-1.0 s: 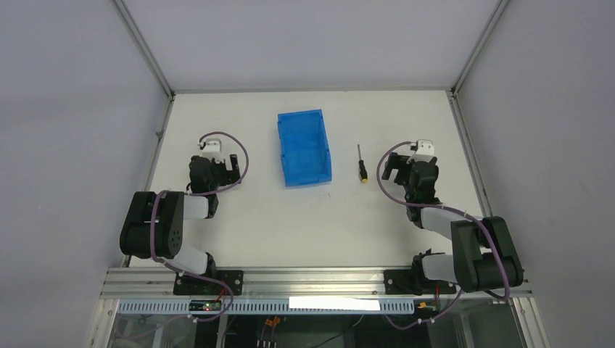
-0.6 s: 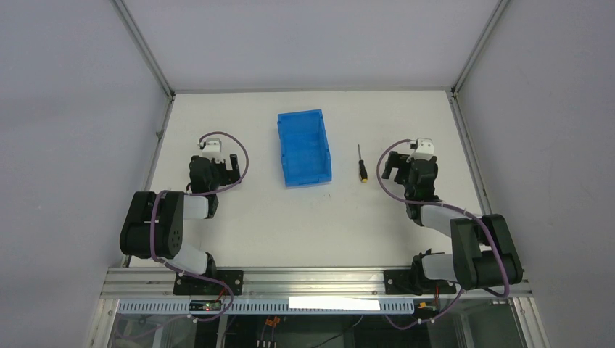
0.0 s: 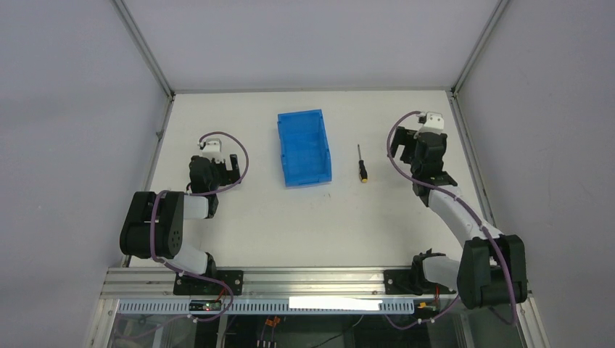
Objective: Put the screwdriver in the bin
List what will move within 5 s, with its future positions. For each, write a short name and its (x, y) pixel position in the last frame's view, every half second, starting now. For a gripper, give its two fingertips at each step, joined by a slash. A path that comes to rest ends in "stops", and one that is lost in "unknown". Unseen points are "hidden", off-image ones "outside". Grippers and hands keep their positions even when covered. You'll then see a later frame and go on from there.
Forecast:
black and yellow screwdriver: (362, 164) (362, 164) (362, 164) (362, 164) (362, 164) (362, 164) (362, 164) (363, 164) (366, 151) (372, 122) (363, 108)
right gripper: (390, 157)/(405, 161) (401, 127)/(418, 132) (412, 104)/(431, 108) (396, 111)/(415, 114) (370, 138)/(387, 138) (355, 159)/(369, 158) (356, 170)/(368, 169) (360, 170)/(367, 169) (363, 159)/(370, 158) (369, 132)/(377, 131) (361, 119)/(369, 119)

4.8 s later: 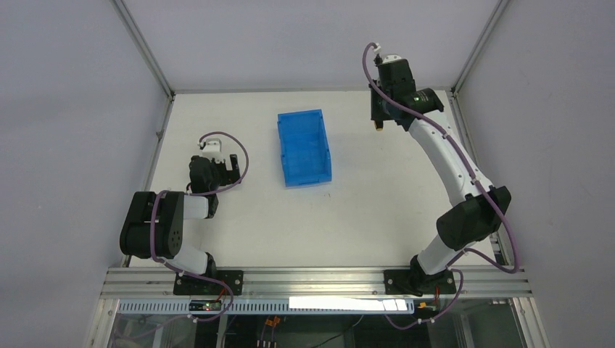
black and yellow screwdriver: (376, 109) (349, 107) (323, 111) (310, 124) (306, 140) (306, 152) (307, 159) stops
right gripper: (374, 120)/(382, 119) (347, 119)/(355, 118) (321, 122)/(329, 121) (308, 135)/(316, 133) (305, 150)/(312, 149) (305, 161)/(312, 159) (301, 166)/(314, 164) (297, 154)/(312, 152) (297, 133)/(314, 131) (310, 115)/(328, 114) (370, 107)/(388, 108)

